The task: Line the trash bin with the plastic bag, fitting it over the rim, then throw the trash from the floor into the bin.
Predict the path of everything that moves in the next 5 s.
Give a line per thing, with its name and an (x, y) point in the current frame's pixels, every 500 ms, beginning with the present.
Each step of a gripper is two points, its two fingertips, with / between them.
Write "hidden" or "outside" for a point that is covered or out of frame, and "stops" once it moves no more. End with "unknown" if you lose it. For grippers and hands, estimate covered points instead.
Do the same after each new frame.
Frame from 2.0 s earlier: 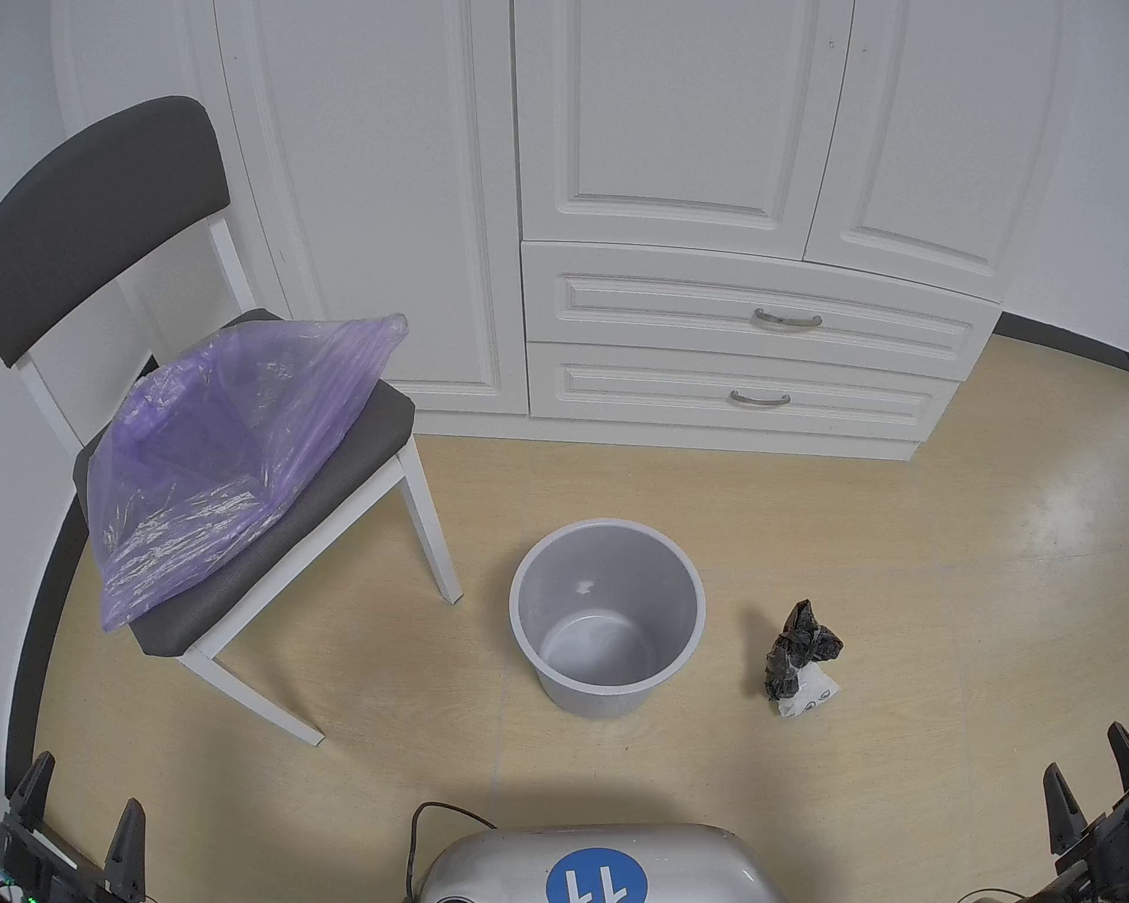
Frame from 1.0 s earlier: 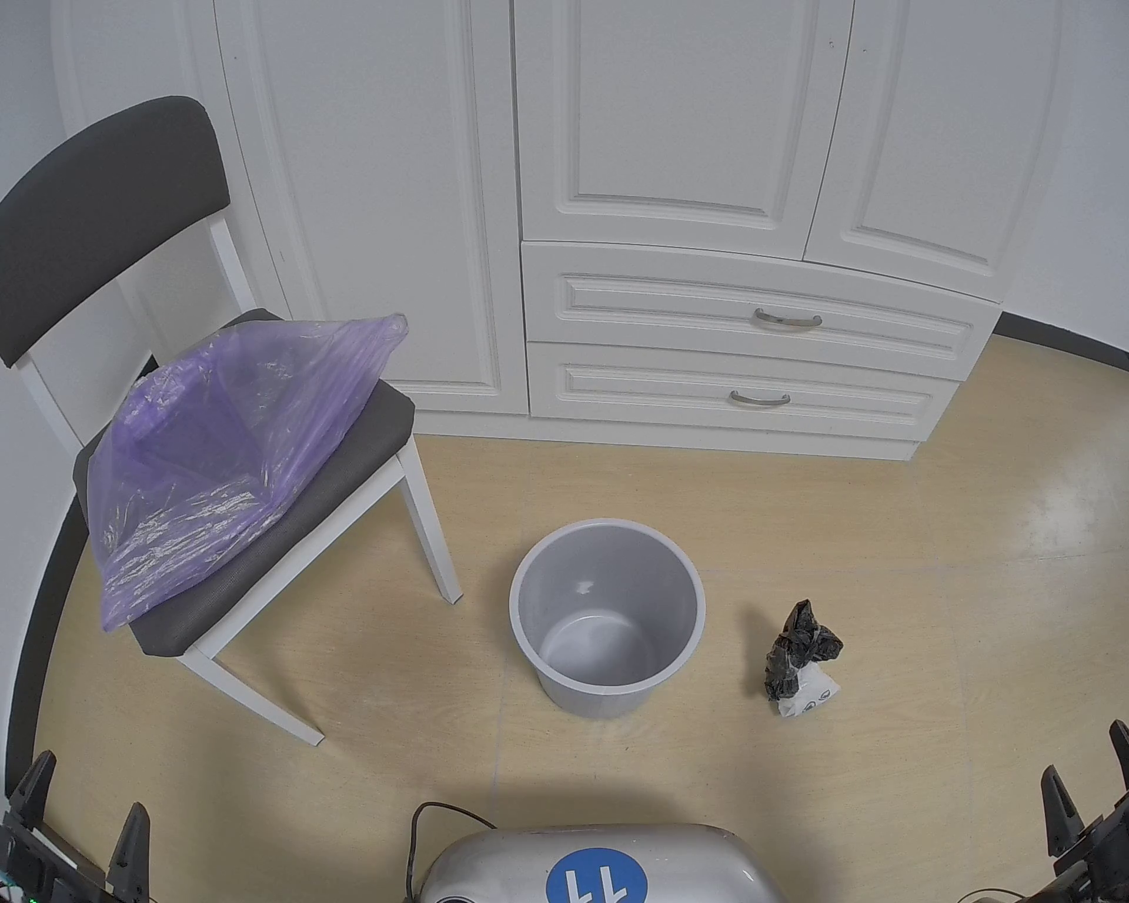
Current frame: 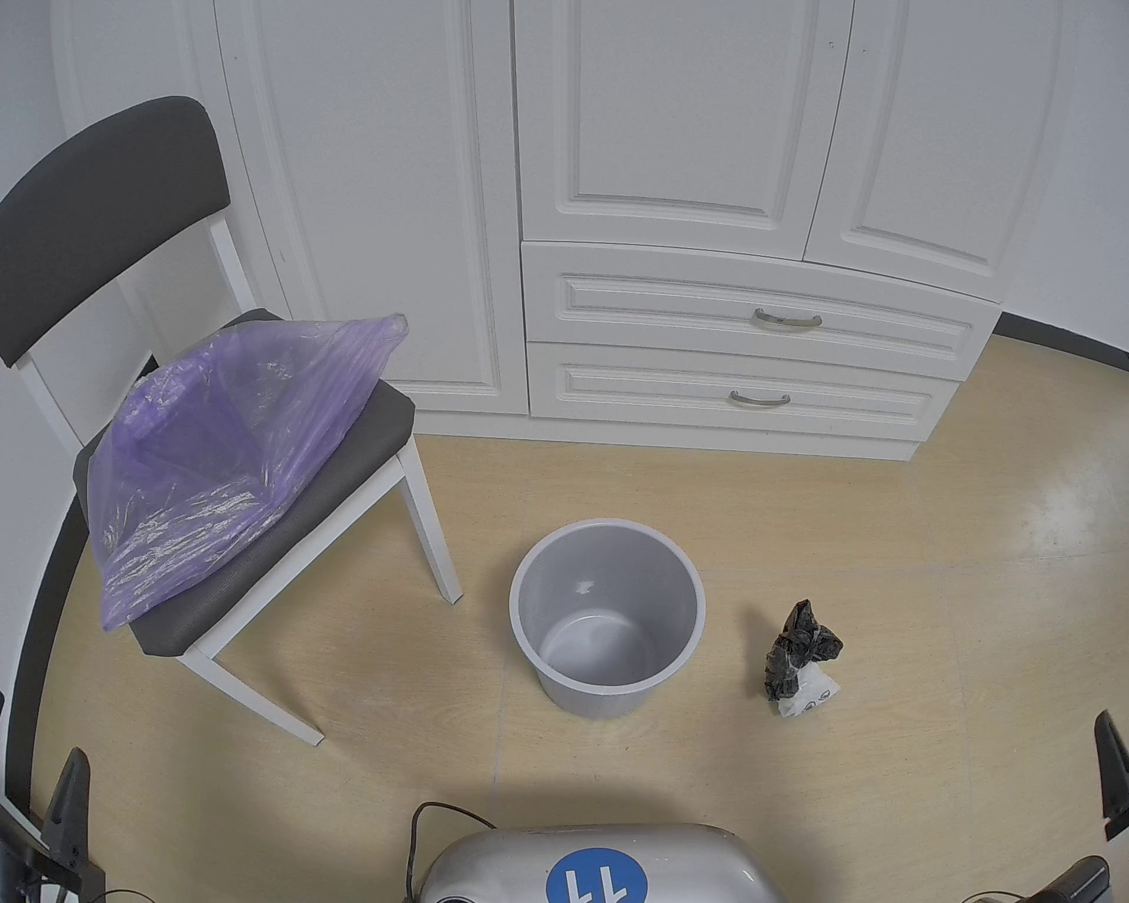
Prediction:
purple plastic bag: (224, 448) (224, 448) (224, 448) (224, 448) (224, 448) (224, 448) (224, 448) (224, 448) (225, 441) (228, 424) (229, 422)
robot's left gripper: outside/(77, 748) (13, 580)/(101, 625) (55, 569)/(143, 627) (42, 591)/(121, 639) (44, 582)/(119, 625) (52, 584)/(125, 623) (50, 585)/(123, 620) (42, 579)/(116, 615) (43, 573)/(115, 606) (29, 525)/(99, 548) (67, 530)/(130, 533)
robot's right gripper: (1103, 714)/outside (1121, 530)/outside (1095, 473)/outside (1044, 459)/(1092, 465) (983, 458)/(1043, 468) (979, 463)/(1040, 471) (969, 486)/(1031, 487) stops

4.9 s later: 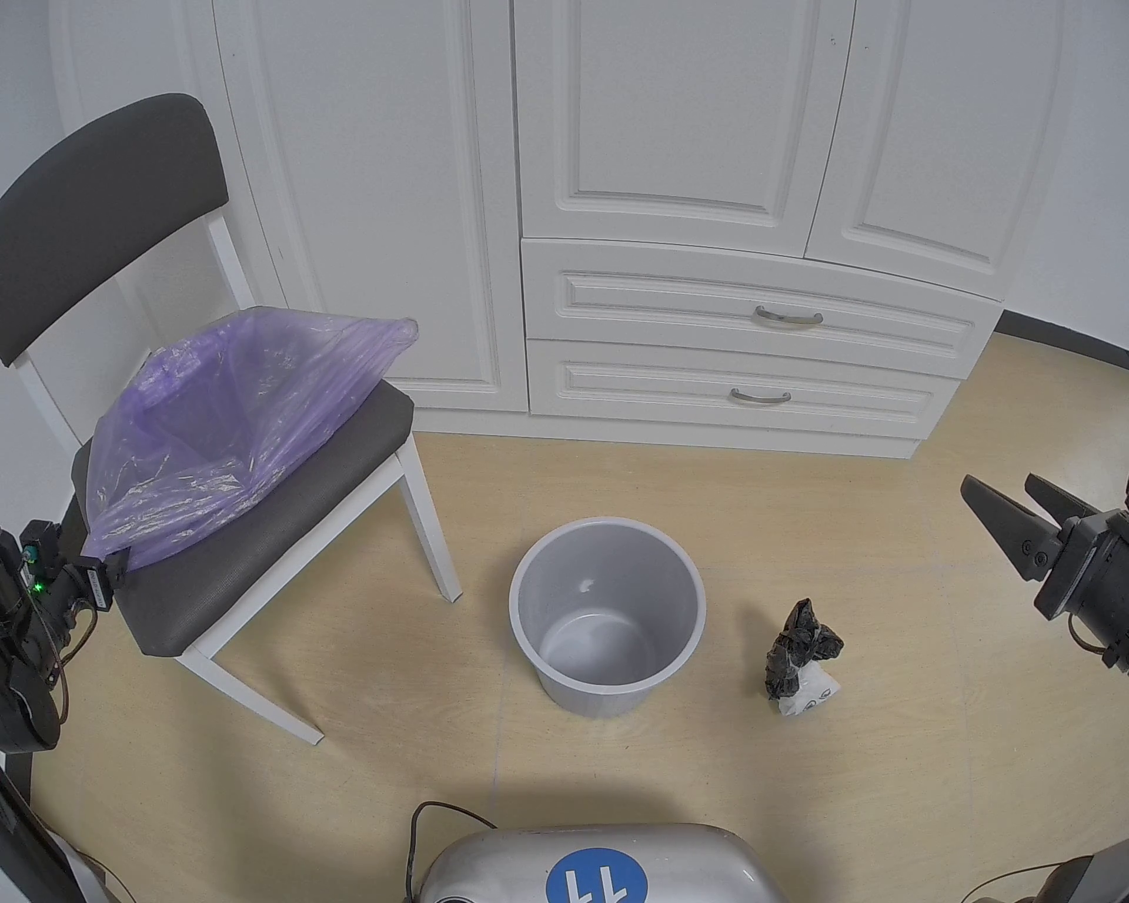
purple plastic bag: (229, 422) (229, 422) (229, 424) (228, 425) (244, 405) (251, 401) (252, 408) (260, 412) (268, 415) (294, 426) (351, 461)
robot's left gripper: (58, 530)/(124, 536) (67, 526)/(129, 528) (81, 527)/(107, 528) (87, 519)/(91, 520) (112, 402)/(116, 403) (122, 362)/(126, 362) (104, 333)/(108, 334) (112, 312)/(116, 313) (130, 311)/(135, 312) (167, 286)/(172, 287) (190, 276)/(195, 277)
robot's right gripper: (970, 484)/(1030, 481) (966, 489)/(1026, 485) (965, 497)/(1025, 489) (955, 534)/(1020, 502) (968, 347)/(1046, 350) (876, 453)/(970, 423) (780, 522)/(902, 476) (801, 508)/(922, 454) (909, 613)/(995, 525) (883, 617)/(971, 538) (812, 616)/(914, 548)

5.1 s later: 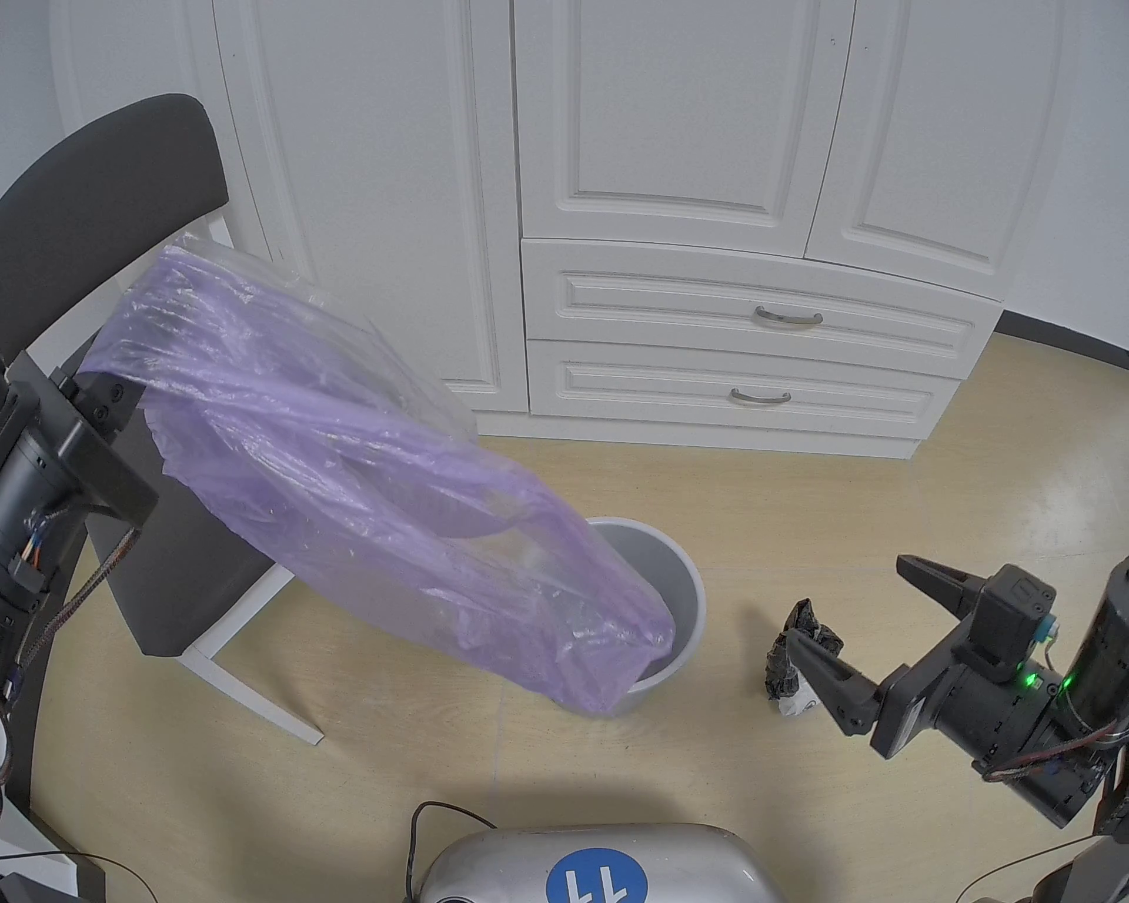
purple plastic bag: (363, 469) (332, 484) (297, 478) (286, 475) (279, 486) (271, 497) (261, 505) (255, 518) (262, 546) (247, 561) (235, 566)
robot's left gripper: (184, 273)/(189, 275) (160, 249)/(164, 250) (142, 230)/(146, 231) (94, 196)/(96, 197) (60, 186)/(59, 186) (58, 185)/(57, 186) (59, 188)/(58, 189) (22, 152)/(19, 152) (11, 137)/(6, 137) outside outside
robot's right gripper: (797, 634)/(900, 564) (761, 681)/(866, 606) (687, 682)/(799, 619) (660, 704)/(770, 644) (655, 703)/(767, 642) (651, 744)/(763, 667) (613, 734)/(721, 669) (604, 788)/(701, 705) (589, 805)/(687, 724) (583, 812)/(681, 735) (568, 784)/(669, 712)

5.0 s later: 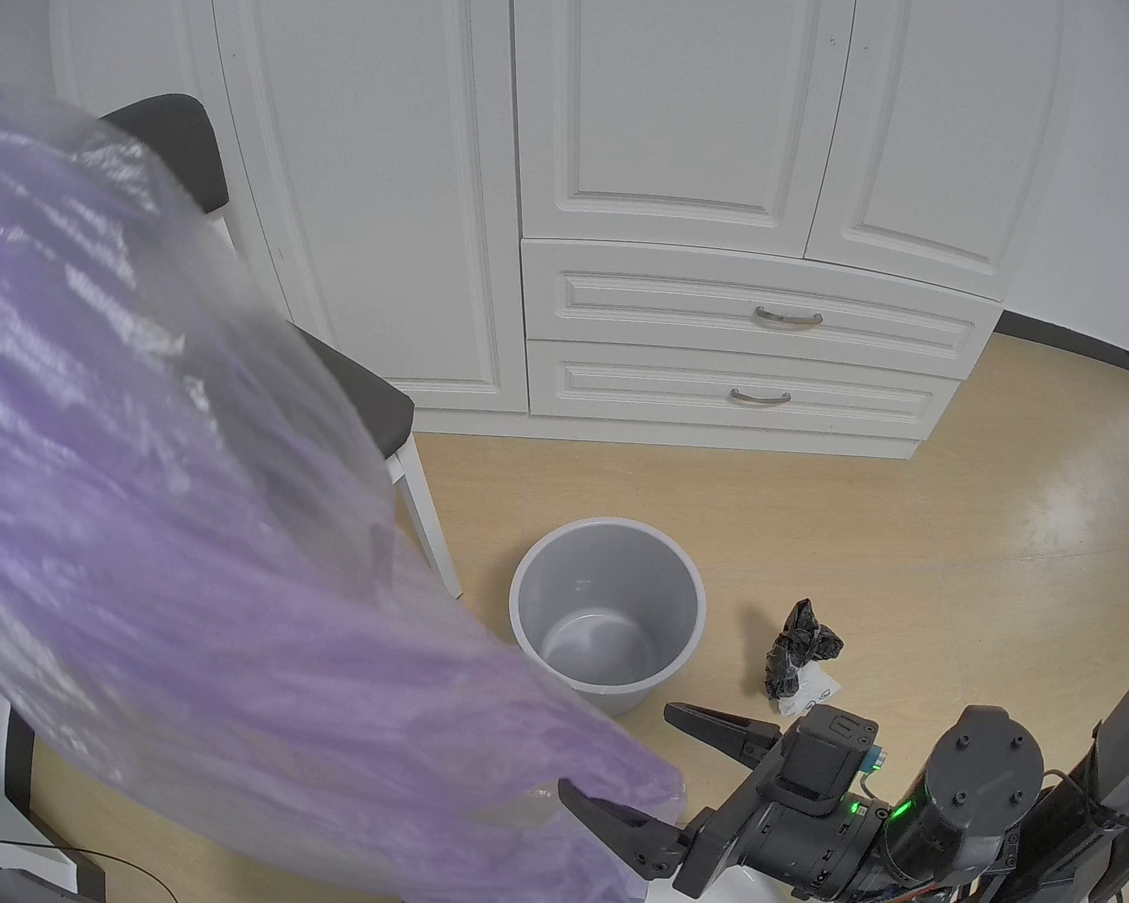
purple plastic bag: (235, 566) (222, 575) (217, 574) (224, 563) (226, 564) (226, 564) (249, 550) (373, 569) (497, 589) (637, 563) (655, 573)
robot's left gripper: outside outside outside outside outside outside outside (49, 217)/(45, 220) (155, 342)/(157, 348) (375, 454)/(382, 459) (326, 496)/(333, 502)
robot's right gripper: (568, 784)/(669, 712) (555, 798)/(656, 730) (538, 789)/(640, 733) (528, 775)/(632, 724) (532, 779)/(636, 726) (540, 778)/(630, 731) (598, 739)/(603, 736) (679, 623)/(685, 620) (783, 557)/(789, 556) (975, 397)/(979, 397) (989, 455)/(994, 452)

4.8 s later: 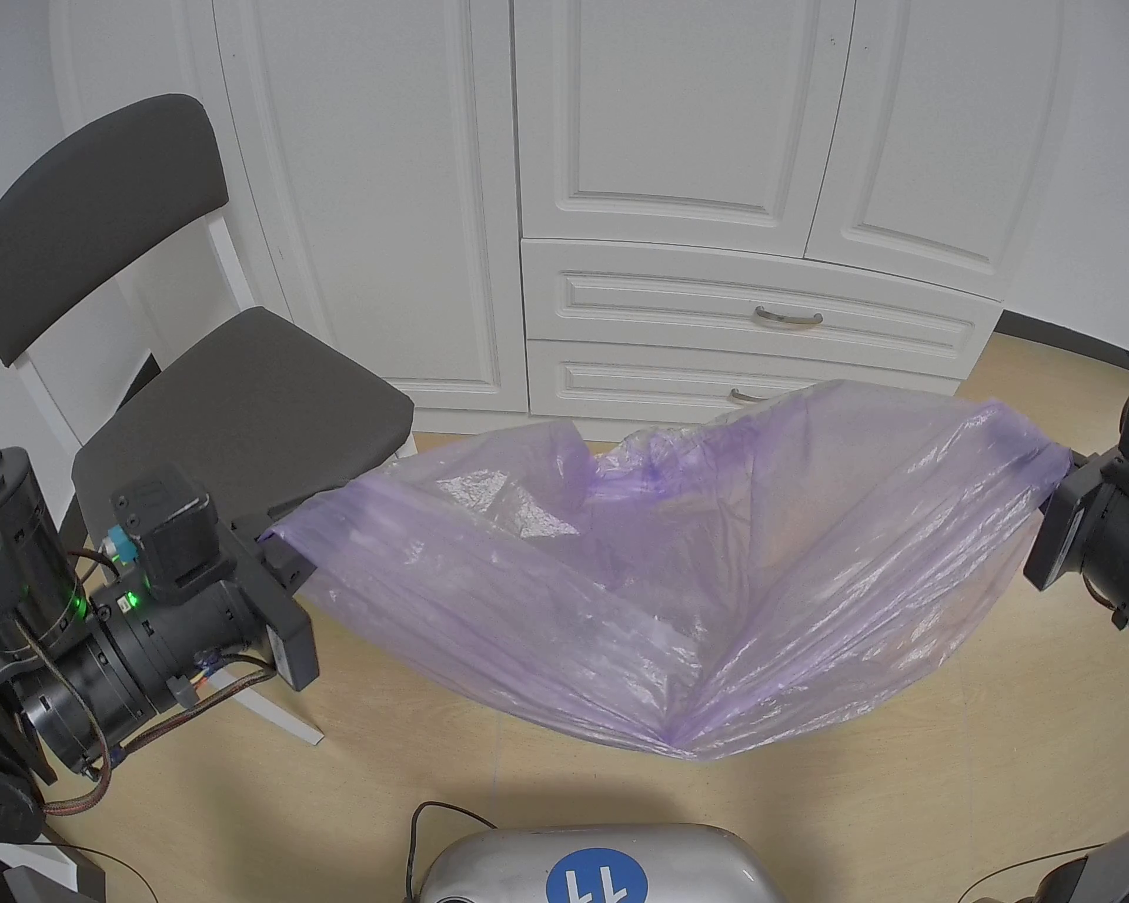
purple plastic bag: (677, 557) (621, 596) (605, 590) (589, 583) (580, 588) (579, 600) (603, 650) (618, 653) (658, 617) (669, 632) (669, 654)
robot's left gripper: (352, 490)/(359, 495) (287, 492)/(293, 497) (240, 467)/(246, 472) (232, 464)/(239, 468) (226, 464)/(232, 469) (217, 477)/(223, 482) (291, 539)/(298, 546) (334, 514)/(341, 521) (417, 468)/(425, 474) (535, 520)/(543, 527) (611, 540)/(619, 546)
robot's right gripper: (993, 432)/(997, 431) (968, 513)/(973, 509) (962, 549)/(967, 545) (963, 565)/(968, 560) (965, 583)/(970, 579) (971, 592)/(976, 587) (963, 596)/(967, 591) (945, 603)/(950, 598) (924, 547)/(929, 543) (857, 534)/(863, 530) (794, 593)/(800, 588)

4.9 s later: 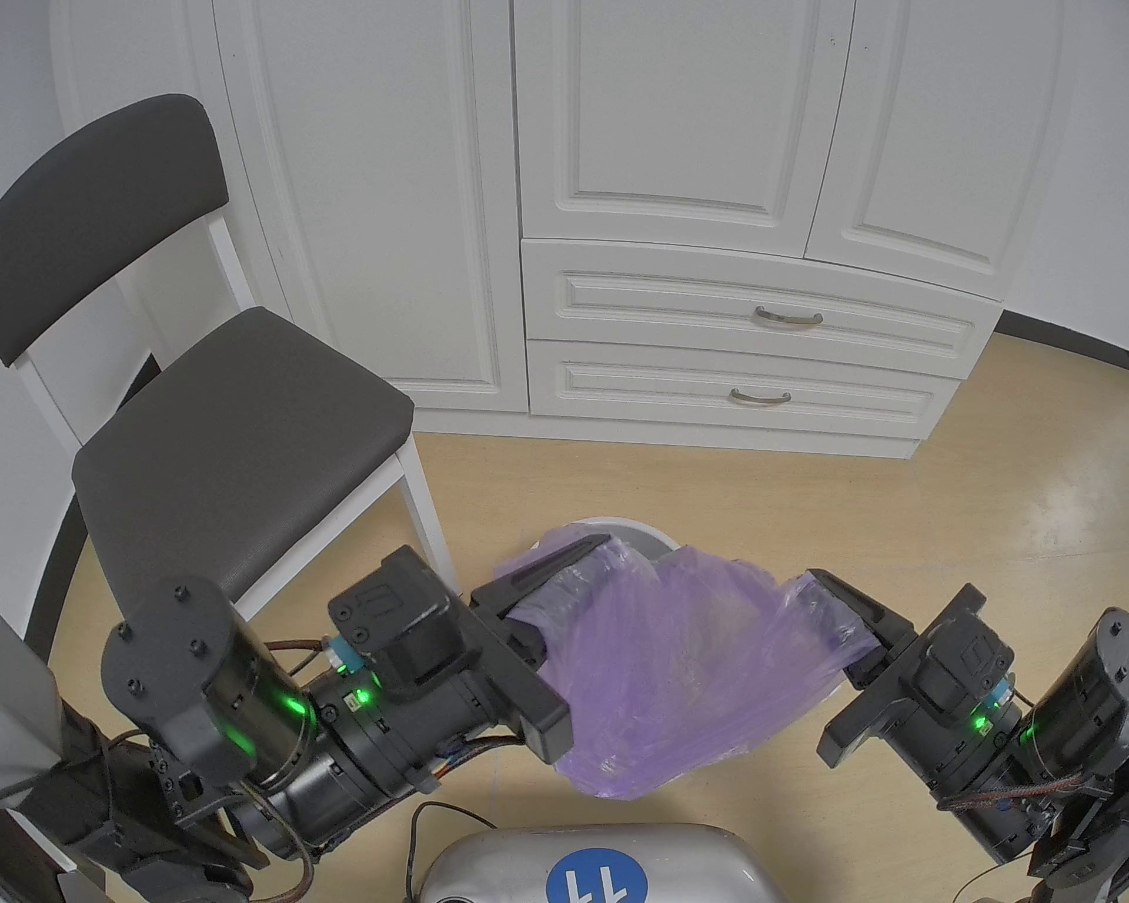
purple plastic bag: (670, 656) (665, 645) (660, 634) (655, 627) (651, 626) (635, 624) (619, 621) (605, 617) (601, 602) (604, 581) (613, 567)
robot's left gripper: (603, 542)/(611, 548) (605, 520)/(613, 524) (609, 494)/(616, 497) (617, 517)/(623, 519) (594, 519)/(600, 520) (601, 548)/(606, 549) (603, 557)/(608, 558) (570, 522)/(574, 521) (549, 506)/(553, 506) (531, 491)/(535, 490) (501, 515)/(505, 515)
robot's right gripper: (804, 584)/(811, 579) (766, 620)/(772, 615) (755, 586)/(761, 582) (757, 562)/(763, 559) (736, 553)/(741, 551) (697, 568)/(702, 567) (637, 582)/(641, 582) (633, 567)/(637, 567) (641, 522)/(645, 523) (689, 485)/(692, 487) (737, 463)/(740, 464)

